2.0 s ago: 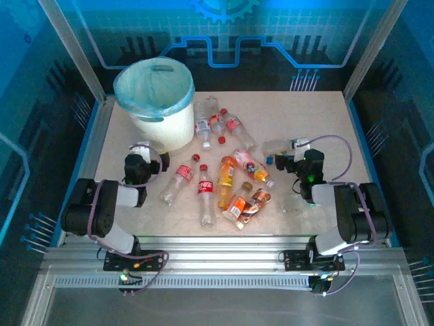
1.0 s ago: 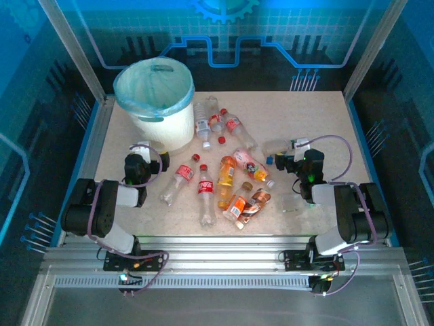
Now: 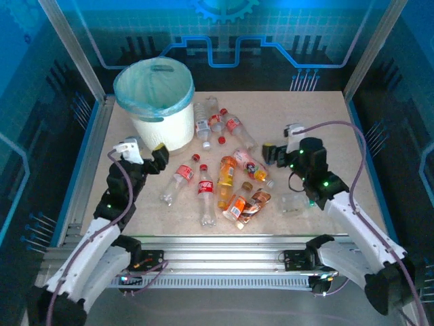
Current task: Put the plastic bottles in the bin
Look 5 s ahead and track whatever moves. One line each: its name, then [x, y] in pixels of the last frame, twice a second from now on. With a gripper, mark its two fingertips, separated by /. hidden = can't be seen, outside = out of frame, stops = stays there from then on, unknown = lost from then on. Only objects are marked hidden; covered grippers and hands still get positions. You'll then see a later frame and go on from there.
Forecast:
clear cola bottle with red label: [207, 196] [207, 196] [207, 196] [207, 196] [205, 196] [203, 198] [203, 200] [210, 192] [215, 174] [211, 166] [201, 149]
clear cola bottle with red label: [179, 181] [179, 181] [179, 181] [179, 181] [178, 181] [175, 181] [171, 183] stops
robot's left gripper: [141, 145]/[161, 144] [164, 158]/[184, 161] [165, 171]/[185, 174] [160, 172]/[182, 174] [160, 172]/[182, 174] [155, 169]/[178, 170] [152, 155]/[177, 155] [161, 154]/[184, 150] [179, 155]/[196, 148] [187, 150]/[198, 144] [190, 148]/[195, 145]
robot's right gripper: [267, 144]/[287, 140] [210, 198]/[227, 185] [201, 219]/[218, 205] [197, 219]/[215, 206] [199, 218]/[217, 206] [200, 215]/[214, 206] [203, 208]/[214, 202] [213, 200]/[222, 196] [220, 185]/[228, 181] [217, 187]/[224, 183] [216, 190]/[224, 185]

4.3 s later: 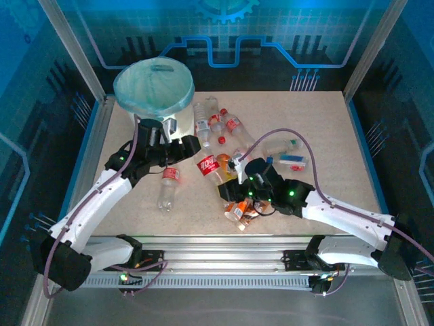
clear cola bottle with red label: [214, 173] [205, 156] [195, 139] [184, 119] [166, 89] [163, 91] [169, 104] [167, 108] stops
robot's left gripper: [187, 151]/[200, 145] [189, 148]/[196, 144] [187, 144]/[193, 141] [150, 76]/[158, 74] [130, 37]/[139, 36] [151, 67]/[159, 66] [150, 69]/[165, 68] [137, 62]/[154, 60] [116, 148]/[143, 149] [108, 175]/[135, 169] [106, 176]/[134, 169]
robot's right gripper: [219, 187]/[226, 182] [217, 189]/[223, 184] [213, 192]/[228, 181] [209, 171]/[228, 154] [199, 178]/[217, 160] [202, 182]/[220, 165] [202, 184]/[221, 169] [193, 183]/[215, 169] [165, 192]/[188, 180] [160, 204]/[181, 194] [169, 202]/[184, 197]

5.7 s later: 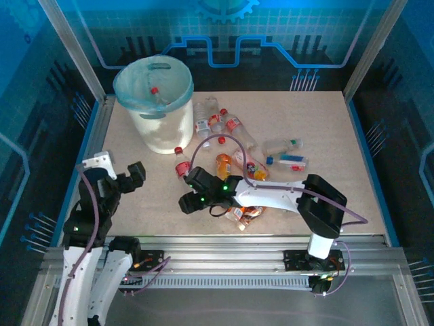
clear cola bottle with red label: [186, 177] [191, 173] [190, 172] [189, 174] [184, 151] [177, 103] [168, 71] [155, 72] [159, 94] [164, 100] [166, 101]
robot's left gripper: [110, 171]/[137, 163] [139, 151]/[157, 144] [161, 141]/[171, 136] [173, 141]/[177, 139] [158, 122]/[163, 119] [144, 65]/[150, 62] [130, 35]/[138, 31] [127, 39]/[135, 36] [144, 69]/[151, 67] [149, 79]/[158, 77] [149, 75]/[160, 71]
robot's right gripper: [184, 204]/[197, 198] [193, 205]/[204, 193] [196, 206]/[204, 190] [196, 209]/[204, 192] [197, 189]/[215, 167] [198, 135]/[223, 120] [184, 131]/[210, 117] [185, 129]/[209, 117] [193, 138]/[211, 129] [191, 141]/[208, 135] [191, 142]/[209, 136]

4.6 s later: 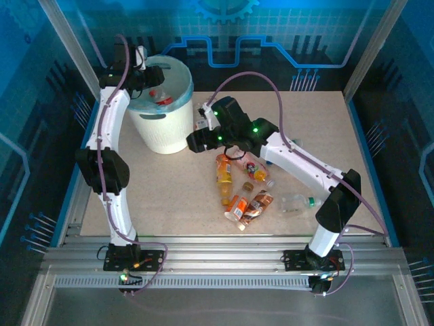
orange juice bottle with yellow cap: [224, 179] [224, 179] [224, 179] [224, 179] [224, 179] [221, 178] [219, 173] [216, 167] [214, 170] [214, 170] [208, 158]
small orange-labelled bottle with gold cap: [239, 203] [239, 203] [239, 203] [239, 203] [239, 203] [240, 203] [242, 204] [242, 203] [239, 199] [238, 193] [236, 187]
robot's left gripper: [148, 79]/[159, 76] [149, 73]/[160, 69] [160, 83]/[174, 83] [186, 149]/[199, 154] [183, 164]/[197, 167] [176, 161]/[192, 164] [172, 154]/[190, 156] [173, 147]/[193, 147] [194, 144]/[211, 145] [205, 145]/[217, 145] [199, 137]/[211, 136]
robot's right gripper: [191, 142]/[208, 135] [193, 142]/[210, 136] [215, 152]/[235, 144] [226, 183]/[246, 177] [216, 187]/[235, 180] [214, 183]/[232, 177] [213, 177]/[226, 173] [208, 172]/[219, 167] [205, 179]/[213, 171] [205, 178]/[214, 169] [207, 178]/[224, 164]

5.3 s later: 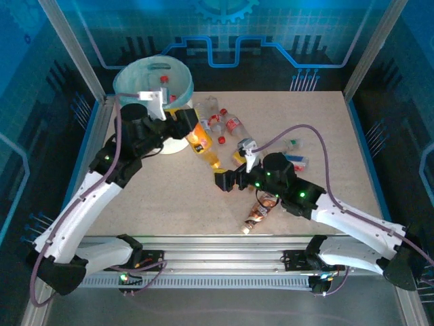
clear cola bottle with red label: hidden hidden [161, 110] hidden hidden hidden [150, 109] stops
clear cola bottle with red label: [168, 101] [168, 101] [168, 101] hidden hidden hidden [159, 111] stops
orange juice bottle with yellow cap: [200, 140] [174, 94] [161, 74] [165, 91] [166, 103] [162, 108] [160, 112] stops
pink-labelled bottle: [252, 167] [252, 167] [252, 167] [252, 167] [252, 167] [252, 167] [252, 167] [252, 167] [252, 167] [251, 165] [250, 157]
robot's left gripper: [183, 110]/[196, 110] [138, 54]/[154, 51] [140, 49]/[156, 46] [151, 69]/[166, 67] [158, 91]/[178, 88] [152, 74]/[174, 71] [141, 61]/[164, 58] [191, 108]/[212, 116] [210, 152]/[228, 157] stops
robot's right gripper: [215, 170]/[234, 156] [219, 167]/[239, 154] [206, 149]/[228, 137] [188, 135]/[212, 126] [194, 147]/[218, 139] [198, 145]/[222, 139] [223, 150]/[245, 144] [254, 163]/[274, 157] [252, 176]/[271, 169] [252, 177]/[267, 171] [253, 169]/[266, 164]

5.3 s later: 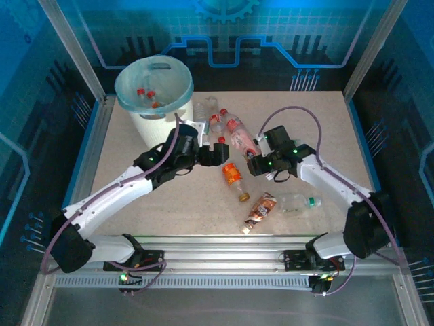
pink-labelled bottle: [249, 151] [243, 148] [242, 147] [241, 147] [238, 147] [236, 148] [234, 149] [216, 129] [184, 91] [146, 57] [151, 86]
robot's left gripper: [206, 147]/[227, 149] [204, 141]/[226, 140] [211, 141]/[229, 139] [211, 143]/[229, 139] [215, 145]/[232, 141] [219, 147]/[235, 141] [222, 144]/[233, 139] [215, 140]/[225, 136] [172, 86]/[185, 83] [125, 45]/[142, 43] [136, 71]/[152, 70]
robot's right gripper: [252, 166]/[266, 161] [244, 166]/[254, 159] [241, 166]/[251, 158] [240, 165]/[251, 158] [239, 166]/[250, 160] [237, 169]/[247, 163] [236, 171]/[246, 164] [234, 171]/[250, 161] [229, 153]/[245, 141] [197, 154]/[212, 138] [194, 162]/[209, 146]

